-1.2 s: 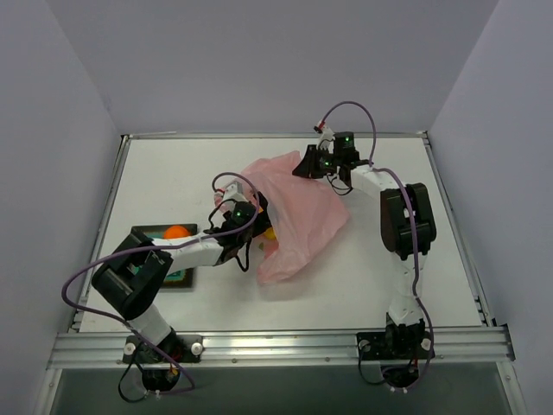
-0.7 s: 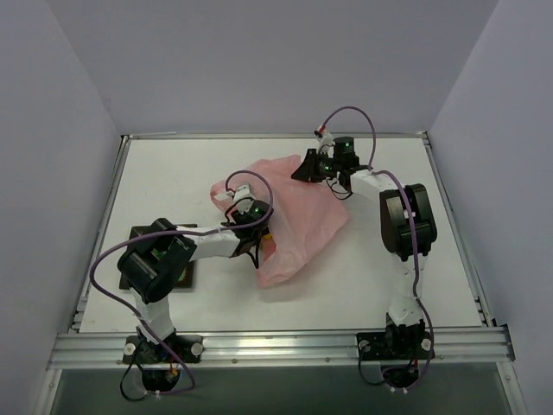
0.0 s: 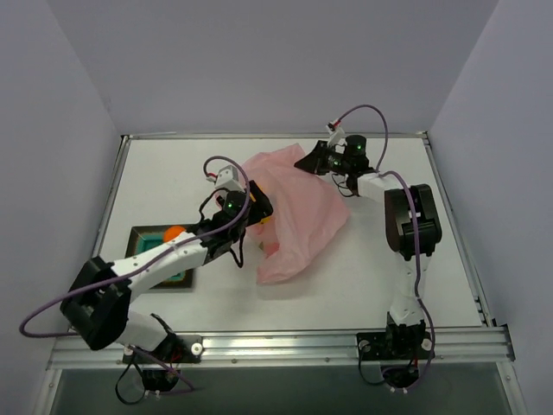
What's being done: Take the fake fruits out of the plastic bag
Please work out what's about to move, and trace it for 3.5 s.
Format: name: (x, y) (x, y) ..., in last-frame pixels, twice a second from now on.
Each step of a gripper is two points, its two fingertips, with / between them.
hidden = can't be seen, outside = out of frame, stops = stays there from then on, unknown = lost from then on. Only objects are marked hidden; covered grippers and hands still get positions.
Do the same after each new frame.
pink plastic bag: (292, 210) (289, 208) (283, 211) (282, 215) (281, 215) (276, 216) stops
yellow fake banana: (261, 205) (178, 236) (154, 248) (151, 248) hidden (147, 248) stops
left gripper: (256, 187)/(271, 211) (166, 215)/(189, 241) (155, 237)/(161, 258) (153, 236)/(160, 258) (148, 229)/(159, 250) (139, 194)/(171, 215) (172, 182)/(206, 198) (165, 207)/(199, 216)
right gripper: (294, 164)/(296, 167) (294, 157)/(296, 159) (288, 160)/(289, 163) (288, 164)/(289, 167) (285, 166)/(289, 169) (280, 165)/(294, 174) (321, 130)/(324, 150) (364, 182)/(363, 210)

